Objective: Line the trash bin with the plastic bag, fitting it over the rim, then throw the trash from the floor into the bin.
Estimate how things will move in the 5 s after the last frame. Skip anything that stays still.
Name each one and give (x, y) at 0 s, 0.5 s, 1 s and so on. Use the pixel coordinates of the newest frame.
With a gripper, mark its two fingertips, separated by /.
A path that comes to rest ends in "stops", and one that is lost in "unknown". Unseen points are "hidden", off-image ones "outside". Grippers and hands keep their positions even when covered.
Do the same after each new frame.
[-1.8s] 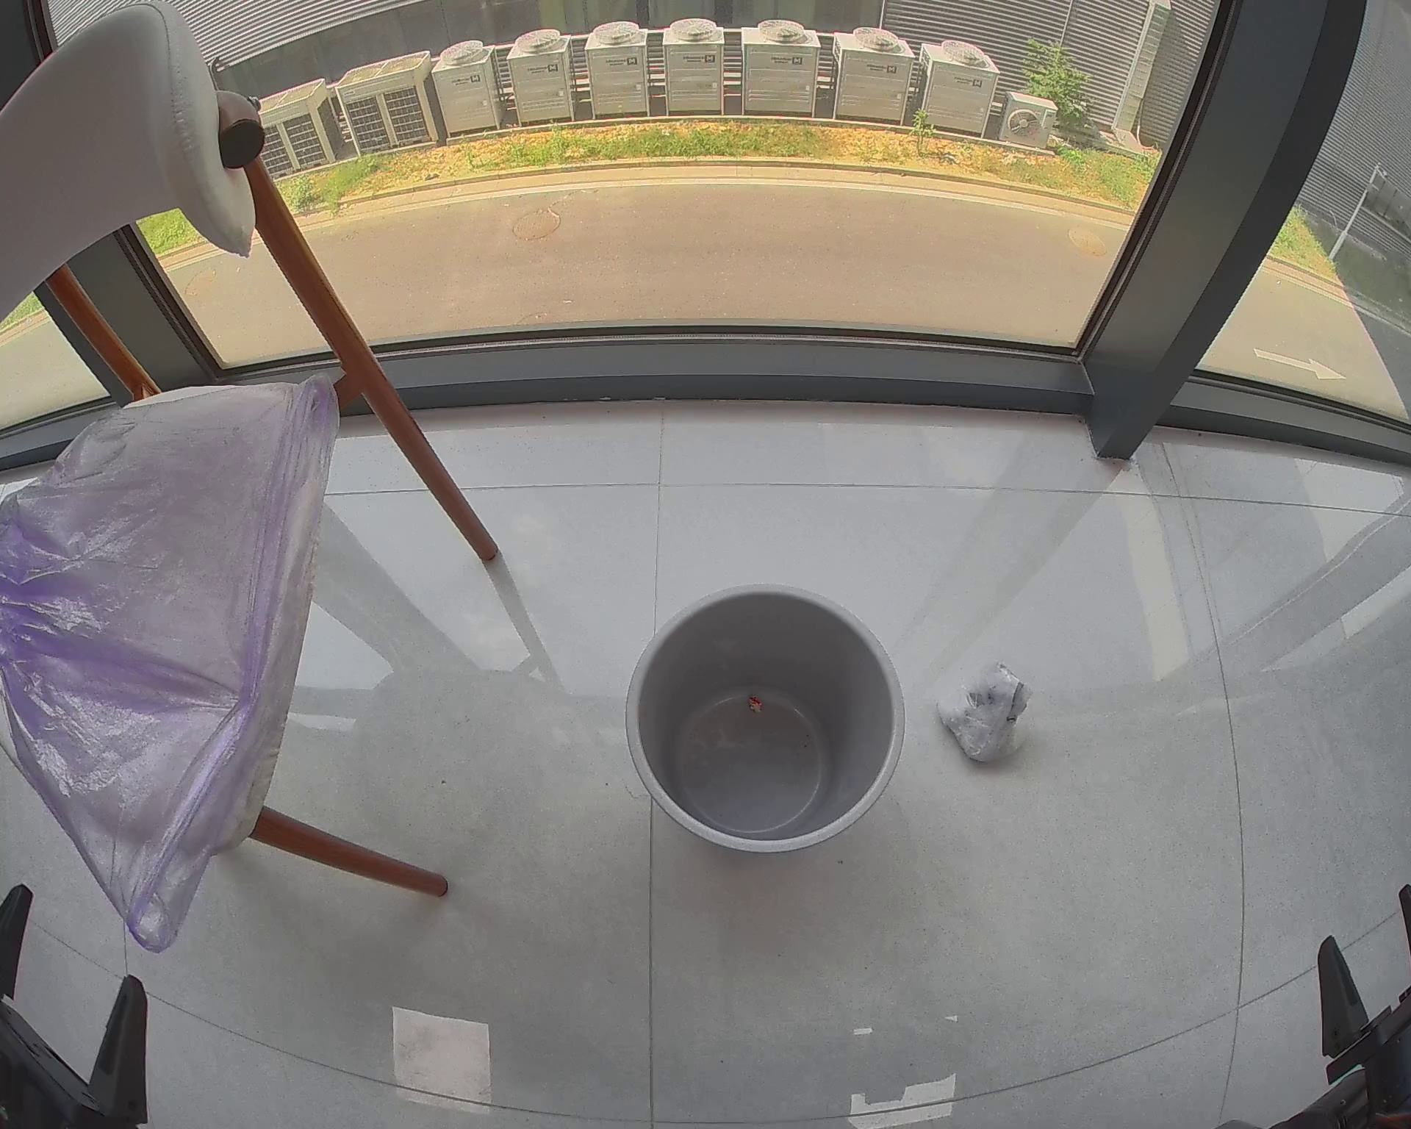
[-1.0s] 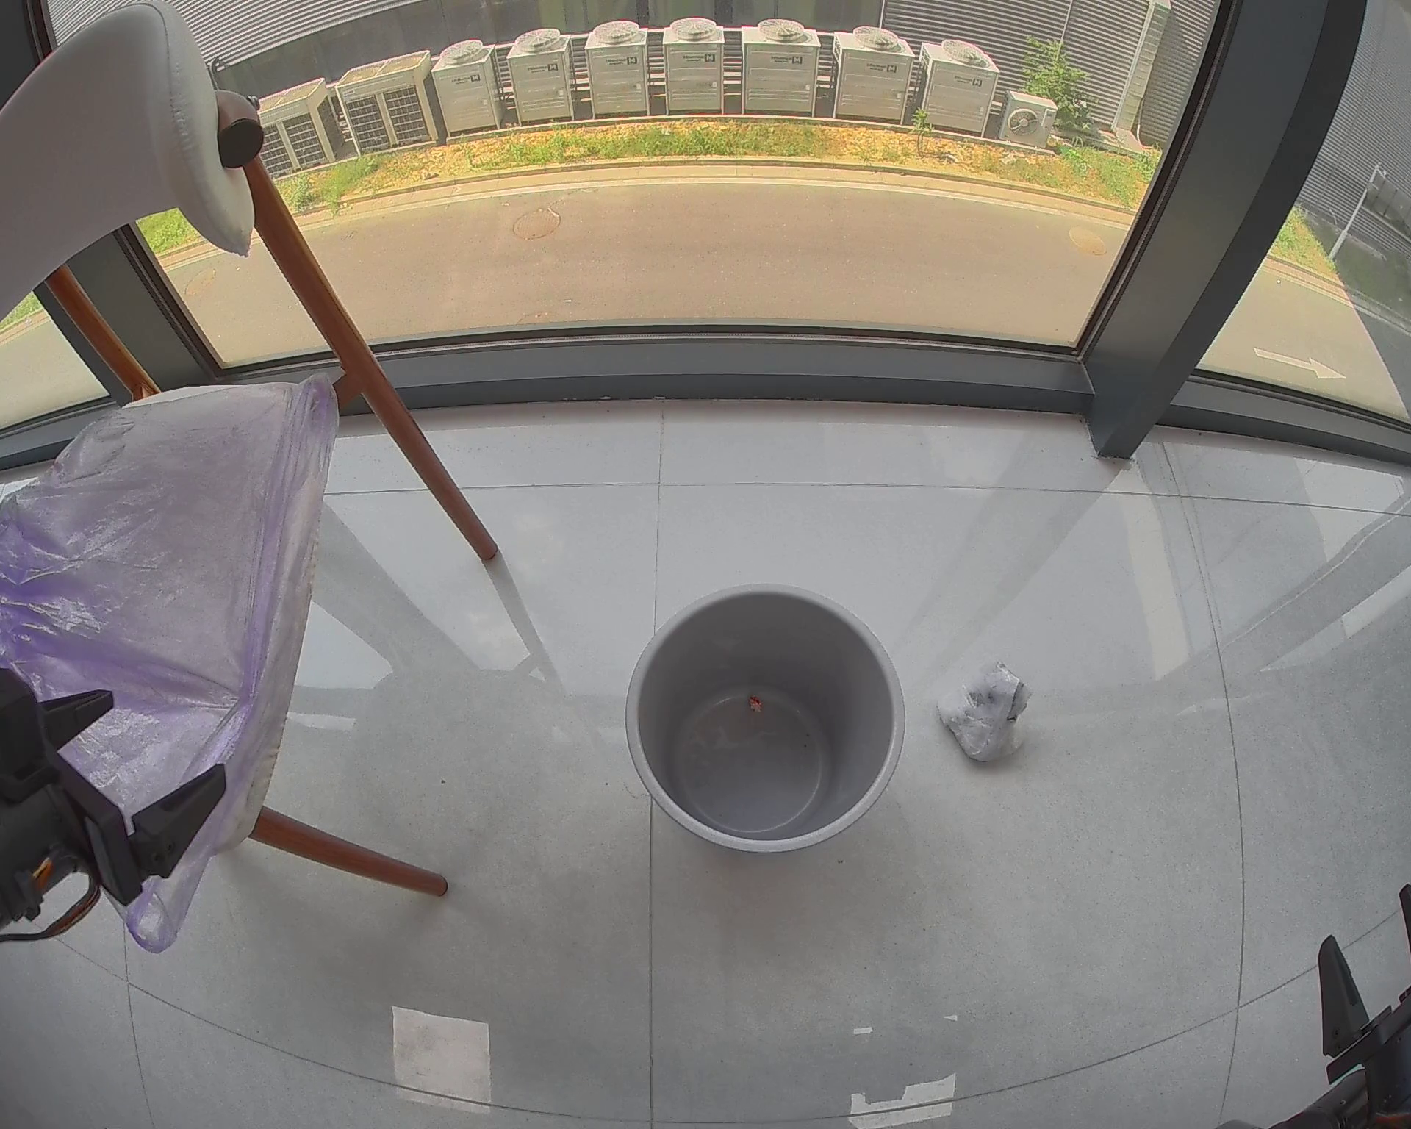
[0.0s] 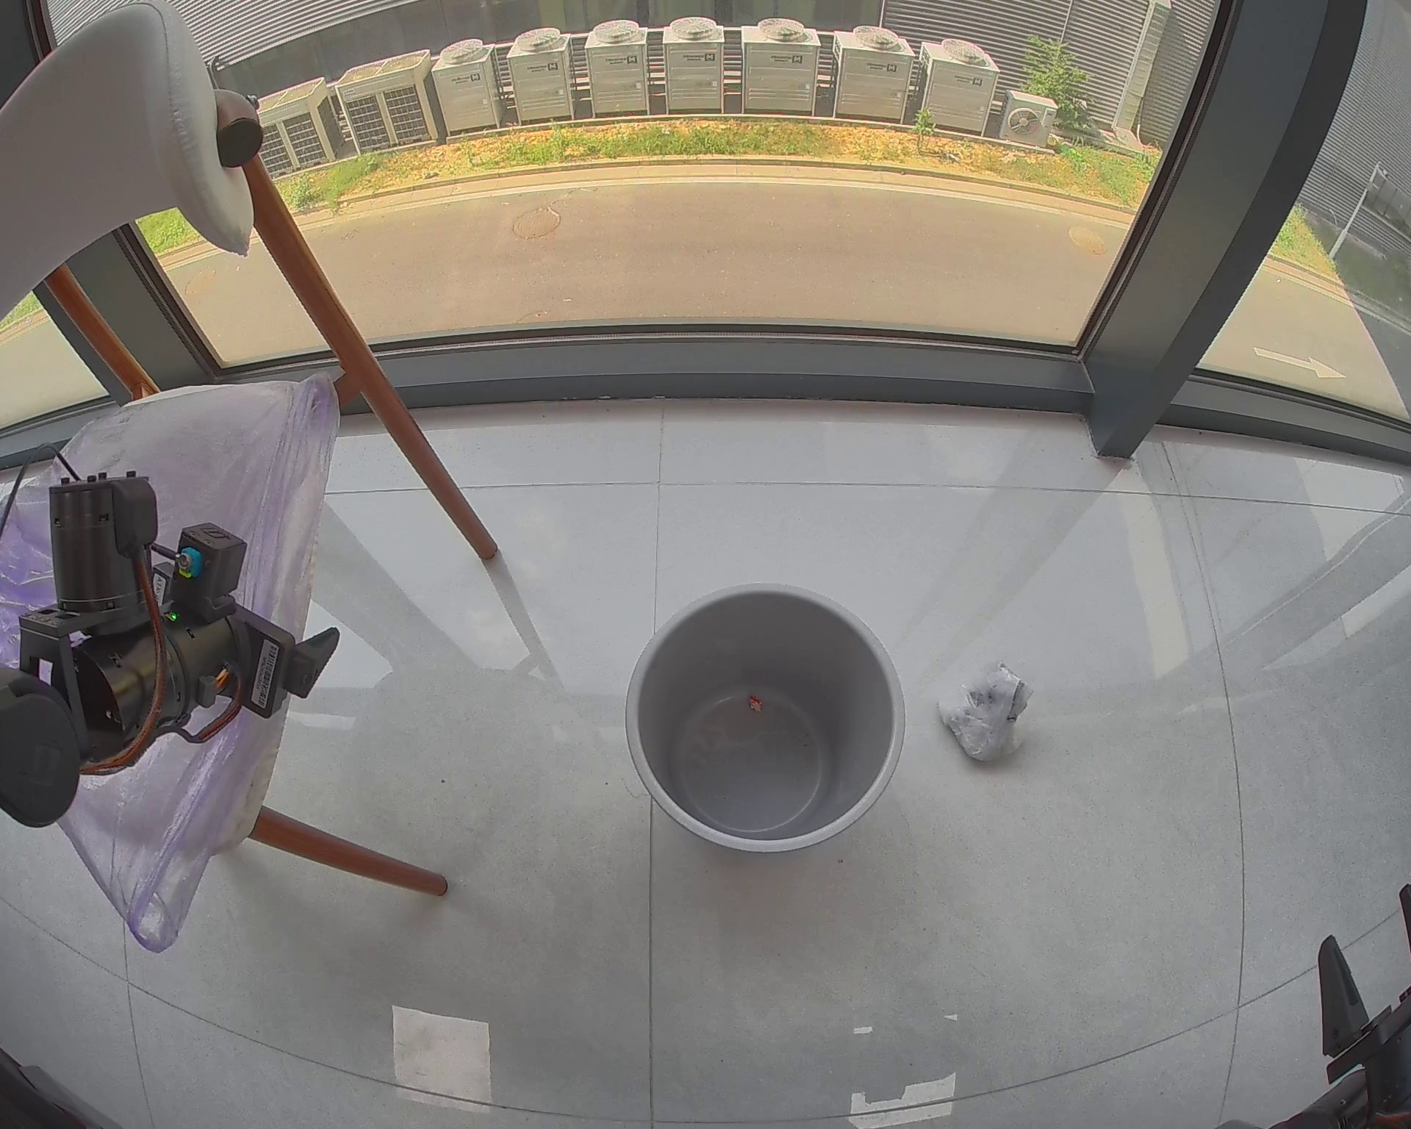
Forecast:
purple plastic bag: (159, 628) (162, 630) (168, 633) (201, 644) (351, 648) (569, 645) (641, 644) (675, 644) (710, 644) (710, 686) (726, 697)
robot's left gripper: (226, 579)/(330, 636) (267, 604)/(281, 612) (257, 590)/(267, 595) (291, 614)/(298, 617) (474, 635)/(480, 640) (714, 667)/(723, 674) (761, 637)/(770, 642) (703, 618)/(710, 624) (664, 475)/(672, 478) (706, 578)/(714, 581) (716, 733)/(723, 737)

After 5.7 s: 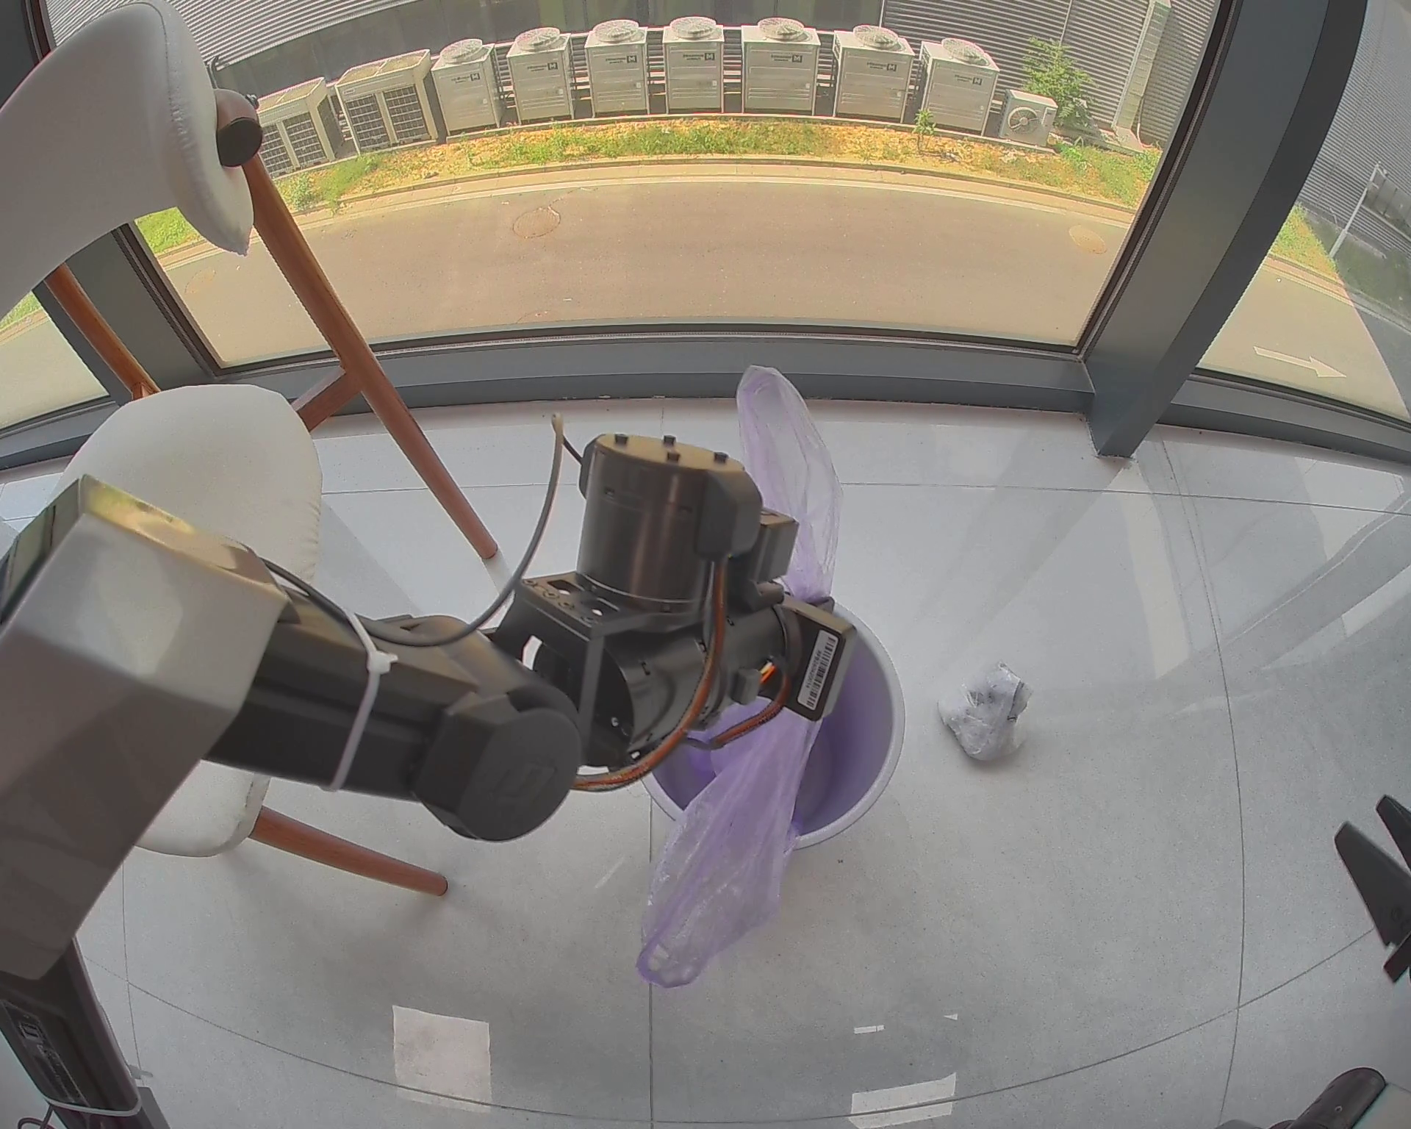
purple plastic bag: (754, 701) (763, 717) (761, 717) (760, 713) (759, 709) (758, 706) (766, 695) (781, 692) stops
robot's left gripper: (817, 603)/(824, 606) (841, 669)/(848, 673) (836, 673)/(844, 678) (831, 665)/(838, 670) (828, 658)/(835, 663) (786, 625)/(813, 640) (651, 558)/(783, 616) (566, 660)/(691, 715) (597, 764)/(721, 824) (622, 772)/(743, 831) (651, 730)/(771, 777)
robot's right gripper: (1342, 835)/(1381, 811) (1157, 623)/(1213, 661) (938, 588)/(1020, 617) (860, 540)/(944, 571) (835, 533)/(892, 554) (828, 524)/(833, 526) (865, 512)/(869, 514) (883, 523)/(888, 525) (885, 520)/(889, 522) stops

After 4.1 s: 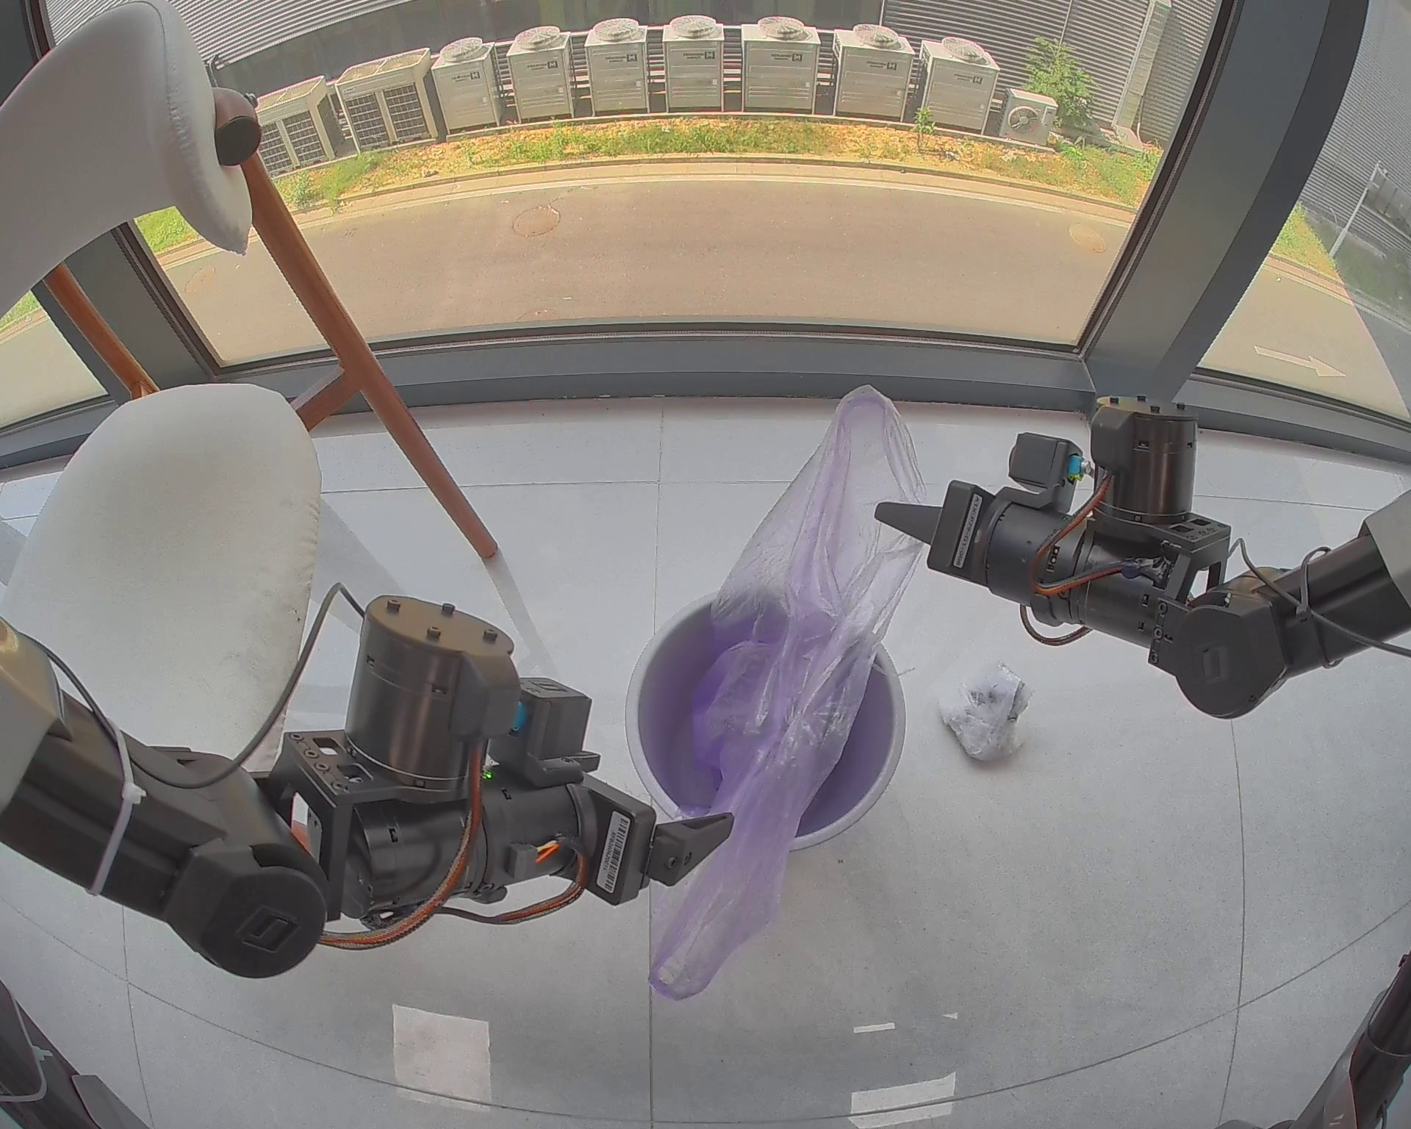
purple plastic bag: (787, 692) (788, 690) (789, 688) (785, 705) (780, 732) (768, 731) (763, 726) (767, 762) (786, 779) (783, 808) (777, 816)
gray trash bin: (765, 719) (765, 719) (765, 719) (765, 721) (766, 755) (767, 804) stops
robot's left gripper: (598, 761)/(723, 821) (635, 778)/(756, 837) (655, 733)/(756, 770) (676, 728)/(682, 729) (647, 714)/(654, 715) (653, 662)/(660, 663) (646, 649)/(653, 649) (590, 602)/(596, 601) (596, 603)/(602, 602) (599, 673)/(604, 673) (606, 668)/(612, 668)
robot's right gripper: (885, 517)/(890, 519) (884, 511)/(888, 512) (892, 516)/(897, 517) (937, 612)/(941, 612) (952, 663)/(957, 662) (934, 607)/(938, 606) (934, 675)/(938, 674) (982, 867)/(986, 866) (1014, 852)/(1018, 850) (999, 863)/(1007, 859) (979, 859)/(1042, 801)

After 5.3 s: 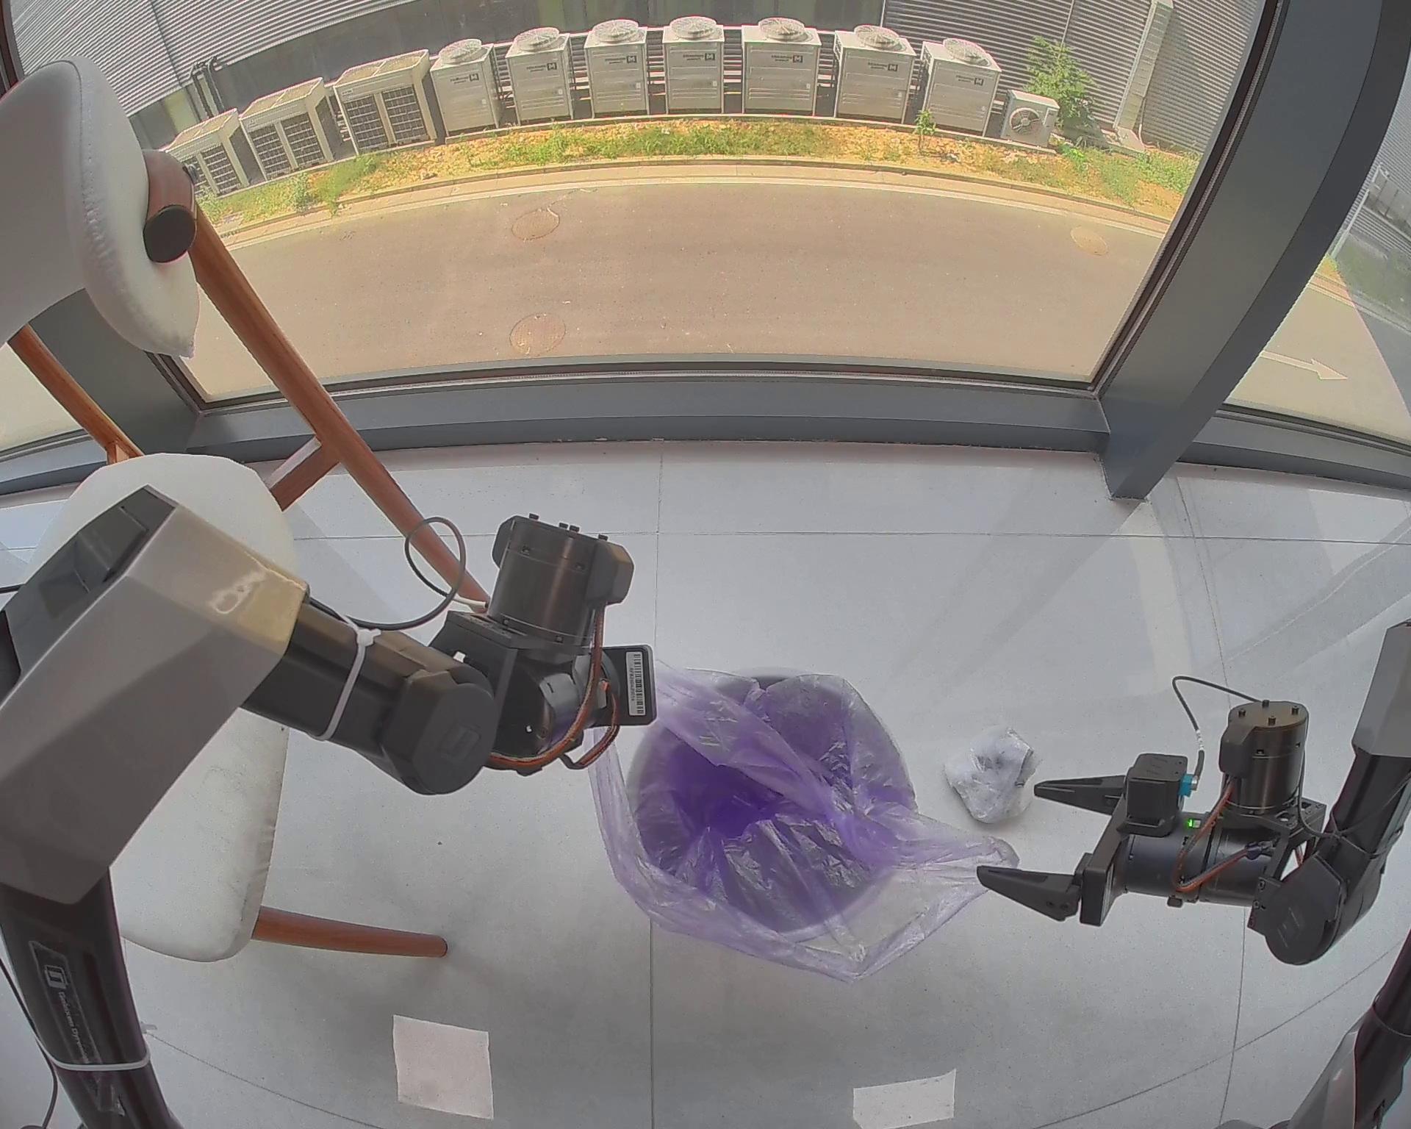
purple plastic bag: (778, 816) (778, 812) (775, 810) (773, 807) (785, 801) (797, 792) (803, 782) (805, 773) (799, 765) (791, 774) (786, 789)
robot's left gripper: (594, 674)/(615, 673) (514, 703)/(635, 716) (539, 722)/(663, 744) (550, 734)/(671, 756) (559, 701)/(678, 716) (558, 641)/(674, 641) (607, 606)/(717, 613) (612, 668)/(712, 705) (644, 642)/(650, 642) (600, 679)/(605, 679) (602, 715)/(607, 715)
robot's right gripper: (986, 876)/(1041, 797) (958, 825)/(1015, 740) (883, 854)/(937, 762) (858, 867)/(894, 803) (917, 725)/(921, 721) (960, 630)/(964, 628) (958, 622)/(963, 620) (956, 627)/(960, 625) (950, 612)/(954, 610) (932, 637)/(936, 636) (927, 690)/(932, 689)

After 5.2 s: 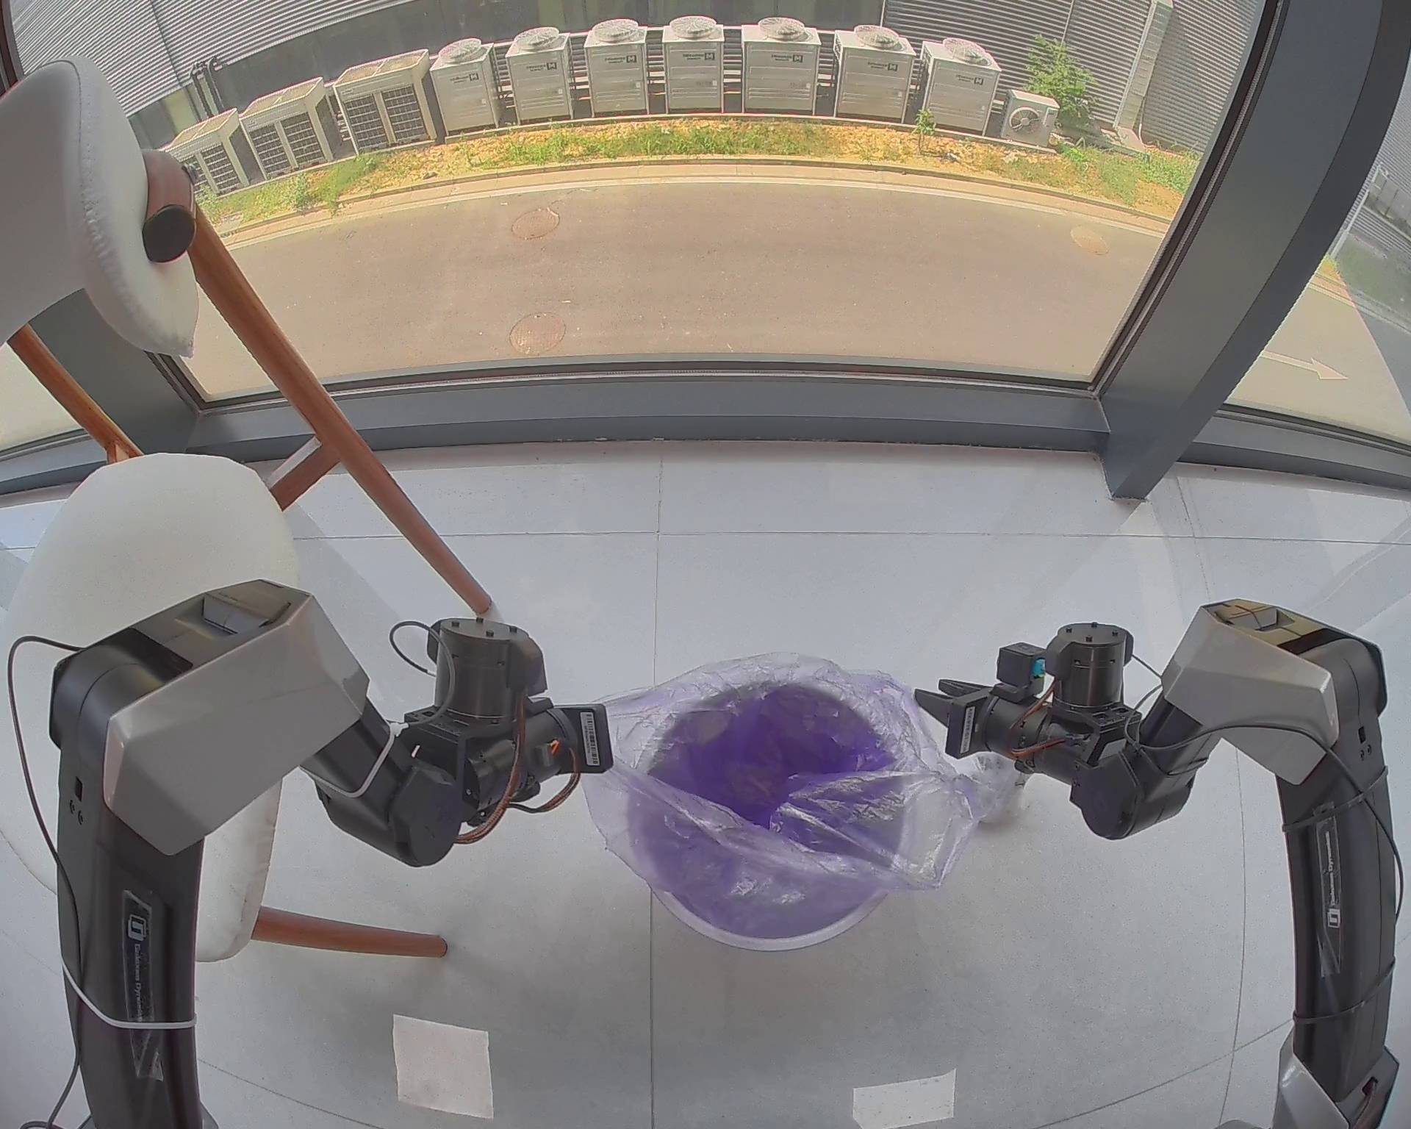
purple plastic bag: (785, 785) (785, 781) (785, 781) (785, 758) (784, 712) (784, 695) (788, 695) (787, 701) (781, 710) (775, 720) (772, 728)
gray trash bin: (774, 816) (774, 816) (774, 816) (773, 790) (771, 741) (769, 725) stops
robot's left gripper: (589, 716)/(595, 716) (539, 684)/(634, 669) (483, 738)/(583, 714) (478, 770)/(569, 719) (522, 761)/(617, 714) (625, 740)/(724, 695) (692, 724)/(739, 703) (652, 771)/(658, 769) (640, 825)/(645, 823) (647, 861)/(653, 859) (646, 869)/(652, 867)
robot's right gripper: (919, 697)/(943, 690) (916, 673)/(984, 667) (980, 695)/(1050, 693) (1016, 726)/(1087, 723) (1004, 750)/(1077, 745) (1010, 763)/(1083, 756) (1002, 784)/(1076, 775) (998, 788)/(1071, 779) (948, 757)/(1011, 777) (873, 778)/(931, 805) (890, 773)/(894, 775)

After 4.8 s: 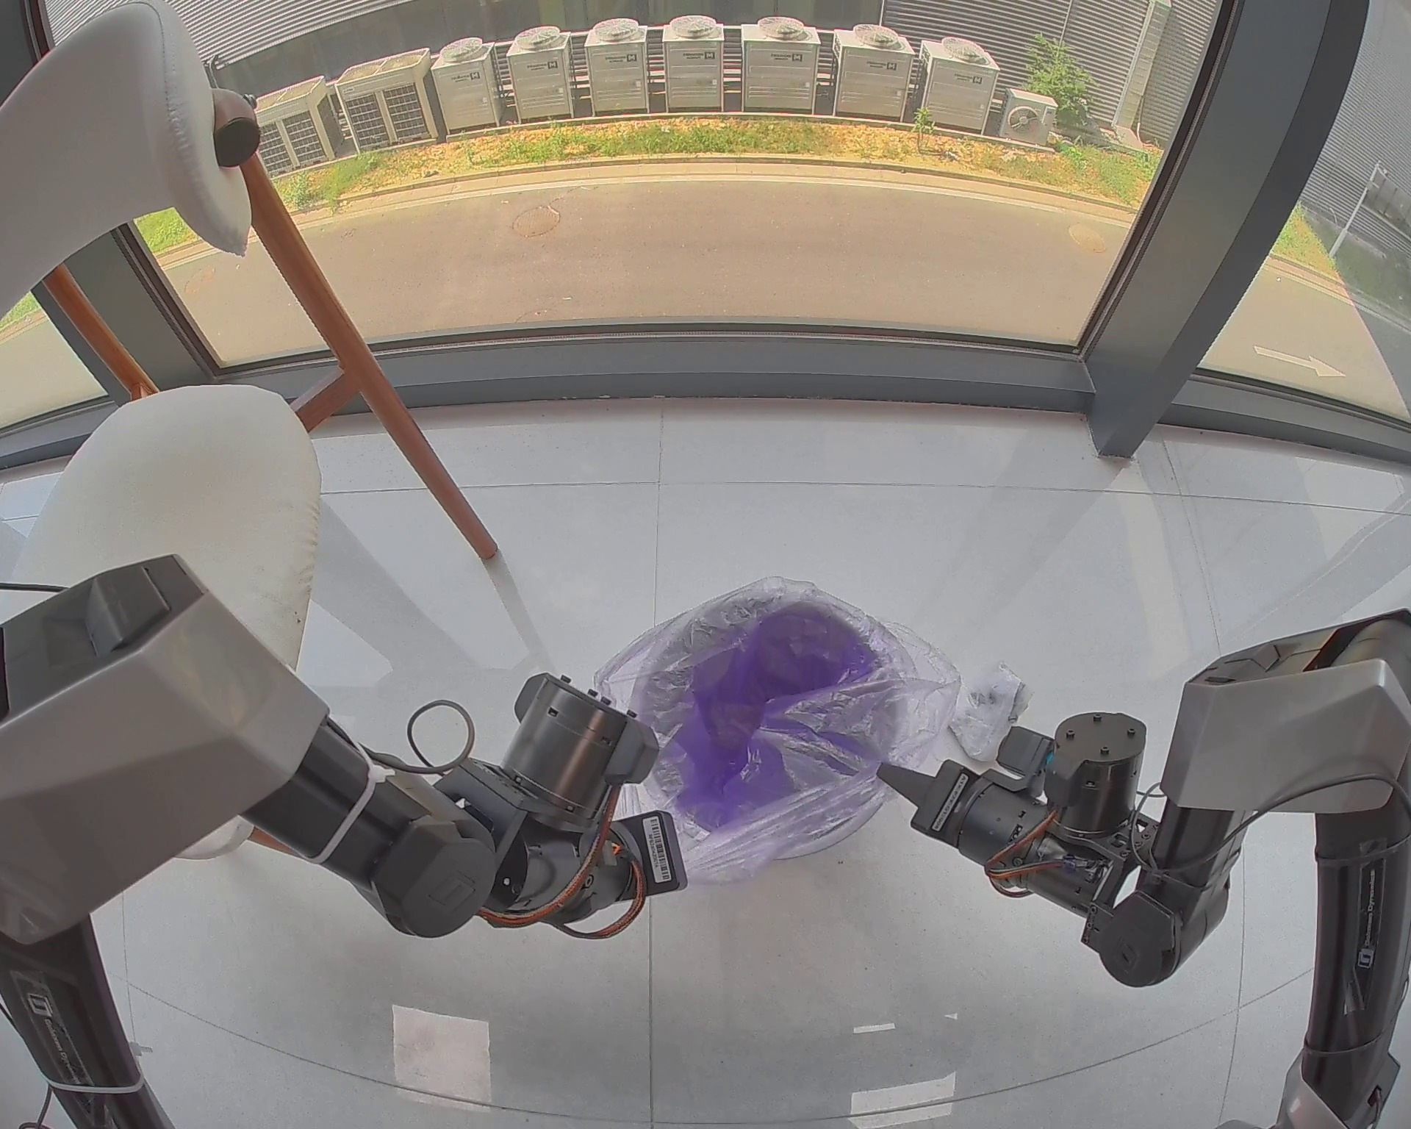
purple plastic bag: (772, 725) (773, 732) (774, 739) (774, 720) (774, 701) (772, 700) (772, 704) (772, 712) (772, 743) (774, 807) (774, 816)
gray trash bin: (767, 723) (768, 724) (769, 725) (767, 713) (765, 701) (767, 701) (766, 701) (765, 708) (767, 741) (769, 805) (769, 814)
robot's left gripper: (648, 867)/(653, 866) (637, 891)/(643, 890) (621, 891)/(626, 890) (604, 827)/(609, 826) (597, 811)/(601, 810) (611, 831)/(619, 828) (545, 871)/(644, 841) (462, 816)/(571, 777) (396, 732)/(507, 705) (395, 735)/(493, 679) (386, 759)/(482, 708)
robot's right gripper: (887, 773)/(892, 775) (922, 826)/(926, 827) (912, 868)/(917, 868) (917, 844)/(922, 844) (904, 803)/(909, 804) (890, 796)/(914, 801) (883, 843)/(963, 850) (966, 778)/(1033, 792) (982, 666)/(1038, 691) (933, 677)/(984, 698) (896, 717)/(912, 721)

